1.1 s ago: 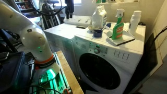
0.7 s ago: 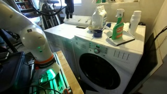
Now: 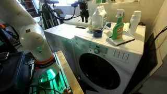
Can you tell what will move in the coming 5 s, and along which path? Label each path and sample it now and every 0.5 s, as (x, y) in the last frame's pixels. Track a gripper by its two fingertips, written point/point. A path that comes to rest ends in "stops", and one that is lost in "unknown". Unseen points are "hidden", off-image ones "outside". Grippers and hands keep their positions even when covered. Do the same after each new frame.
dark marker pen: (95, 32) (95, 32) (95, 32) (95, 32) (95, 30) (91, 21) (89, 16) (91, 16) (90, 16) (88, 16) (90, 16)
gripper: (87, 23)/(84, 22) (93, 26)/(89, 25) (95, 31)/(90, 30) (95, 34)/(92, 33) (94, 31)/(93, 31) (90, 14)/(89, 15) (89, 14)/(88, 15) (90, 14)/(89, 15) (88, 10)/(87, 11) (88, 10)/(87, 11) (90, 10)/(89, 11)

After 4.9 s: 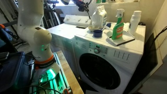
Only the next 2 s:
dark marker pen: (89, 16) (93, 17) (93, 18) (93, 19) (94, 23)
gripper: (89, 10)/(88, 11) (92, 11)/(92, 12) (93, 13)/(93, 14) (93, 14)/(92, 15) (94, 15)/(92, 17)

